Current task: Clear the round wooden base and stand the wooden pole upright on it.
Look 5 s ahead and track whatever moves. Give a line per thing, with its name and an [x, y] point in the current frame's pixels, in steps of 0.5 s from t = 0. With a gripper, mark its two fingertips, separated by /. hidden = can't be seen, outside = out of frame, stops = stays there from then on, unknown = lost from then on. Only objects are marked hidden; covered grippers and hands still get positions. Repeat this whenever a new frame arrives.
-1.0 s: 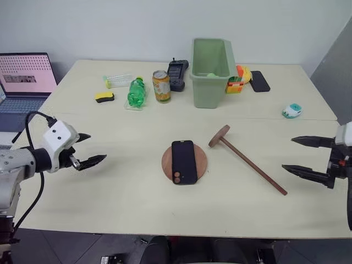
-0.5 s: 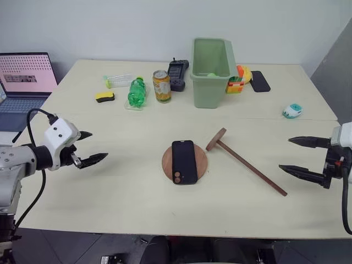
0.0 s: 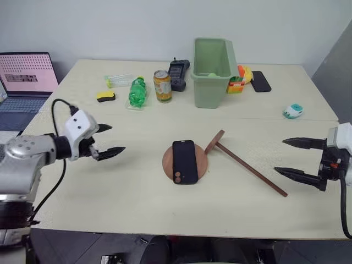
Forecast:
black phone case: [185, 162] [185, 162] [185, 162] [186, 163] [179, 160] [139, 152] [99, 145] [74, 140] stops
left gripper: [113, 127]/[126, 147] [166, 128]/[173, 146] [180, 136]/[182, 152] [183, 138]/[181, 146] [177, 138]/[173, 142] [130, 139]/[129, 143] [84, 140]/[85, 144] [69, 143]/[71, 149] [143, 151]/[144, 170] [184, 156]/[182, 179] [189, 160]/[187, 183]
right gripper: [282, 141]/[274, 168] [260, 150]/[250, 177] [246, 151]/[233, 177] [246, 152]/[234, 178] [243, 154]/[231, 181] [230, 149]/[223, 179] [217, 145]/[214, 178] [213, 143]/[211, 175] [233, 145]/[224, 171] [240, 142]/[227, 162] [233, 146]/[223, 160]

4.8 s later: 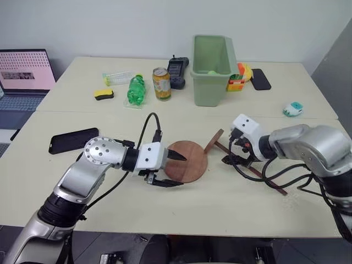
wooden pole with disc top: [240, 160] [240, 160] [236, 151] [199, 104] [180, 100] [178, 115] [178, 119] [177, 121] [178, 121] [182, 122] [182, 121]
left gripper: [187, 160]/[184, 184] [193, 159]/[191, 183] [180, 148]/[179, 171] [157, 147]/[160, 168] [151, 147]/[154, 167] [153, 147]/[156, 167] [154, 147]/[156, 167] [154, 148]/[156, 168] stops
right gripper: [233, 144]/[222, 160] [232, 148]/[224, 159] [229, 140]/[224, 146] [194, 101]/[189, 106] [178, 101]/[172, 105] [176, 116]/[170, 120] [177, 119]/[172, 123] [177, 123]/[171, 127] [178, 122]/[172, 126] [180, 122]/[175, 127] [183, 135]/[176, 144]

